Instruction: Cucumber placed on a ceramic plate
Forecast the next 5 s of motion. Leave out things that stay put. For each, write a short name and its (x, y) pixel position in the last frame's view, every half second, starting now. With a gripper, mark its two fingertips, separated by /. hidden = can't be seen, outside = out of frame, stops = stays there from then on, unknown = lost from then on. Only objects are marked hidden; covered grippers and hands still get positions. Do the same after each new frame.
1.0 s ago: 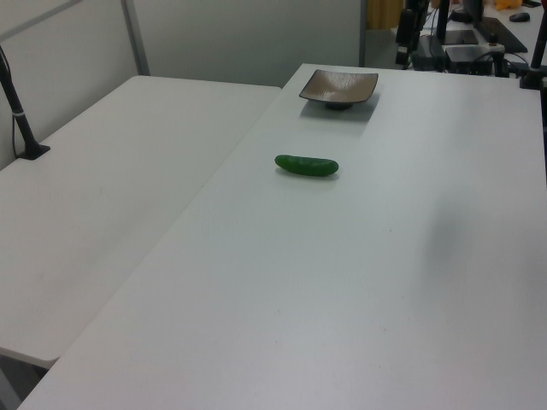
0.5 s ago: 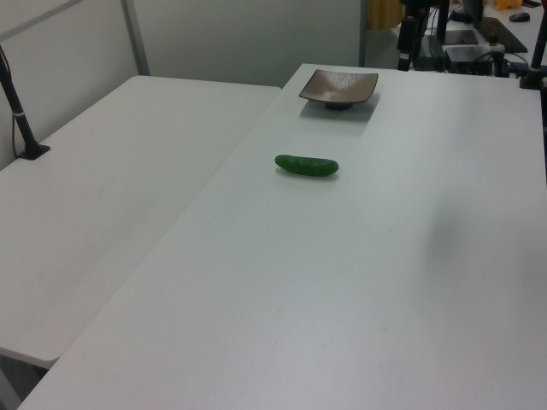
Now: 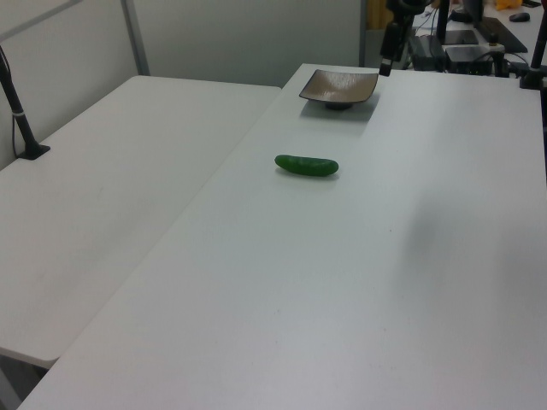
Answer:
green cucumber: (307, 166) (307, 166) (307, 166) (307, 166) (307, 166) (307, 166) (307, 166) (307, 161) (316, 132) (334, 110) (339, 91)
gripper: (394, 62)/(384, 76) (359, 80)/(348, 93) (328, 109)/(314, 122) (309, 128)/(294, 142) (304, 143)/(290, 159) (308, 156)/(296, 174) (306, 163)/(300, 174) (306, 160)/(301, 170) (316, 131)/(310, 140) (334, 108)/(327, 115) (339, 90)/(332, 98)

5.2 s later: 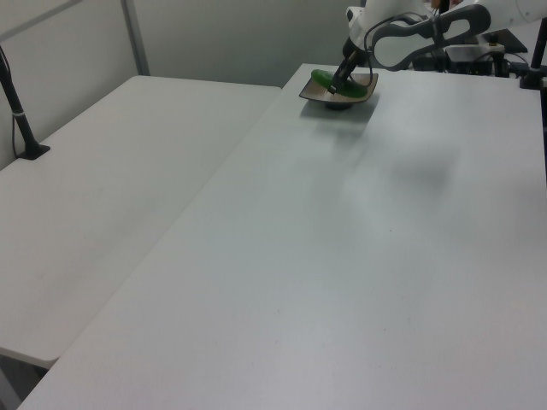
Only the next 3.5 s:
green cucumber: (338, 85) (339, 73) (343, 74) (341, 83) (341, 87) (338, 93) stops
gripper: (338, 84)/(332, 92) (339, 70)/(333, 79) (342, 71)/(336, 81) (340, 83)/(335, 92) (342, 81)/(335, 94) (345, 71)/(334, 91) (361, 30)/(350, 50) (399, 20)/(388, 33)

